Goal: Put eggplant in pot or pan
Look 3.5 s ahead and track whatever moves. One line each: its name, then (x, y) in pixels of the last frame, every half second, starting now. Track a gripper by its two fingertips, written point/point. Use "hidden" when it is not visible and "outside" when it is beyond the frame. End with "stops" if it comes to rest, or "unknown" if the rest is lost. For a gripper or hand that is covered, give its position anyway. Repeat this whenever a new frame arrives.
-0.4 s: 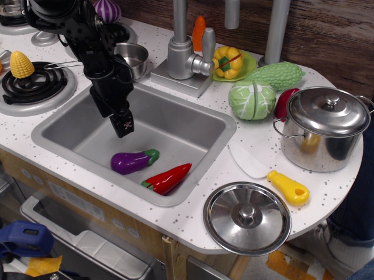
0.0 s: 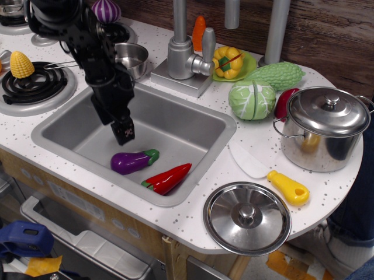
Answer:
purple toy eggplant: (133, 162) (133, 162) (133, 162) (129, 157) (120, 150) (101, 115) (89, 50) (96, 45)
black robot gripper: (126, 142)/(113, 125) (134, 153)/(122, 137) (142, 164)/(131, 149) (143, 162)/(133, 149) (137, 155)/(127, 142) (120, 123)/(112, 111) (108, 62)/(103, 51) (109, 57)/(105, 46)

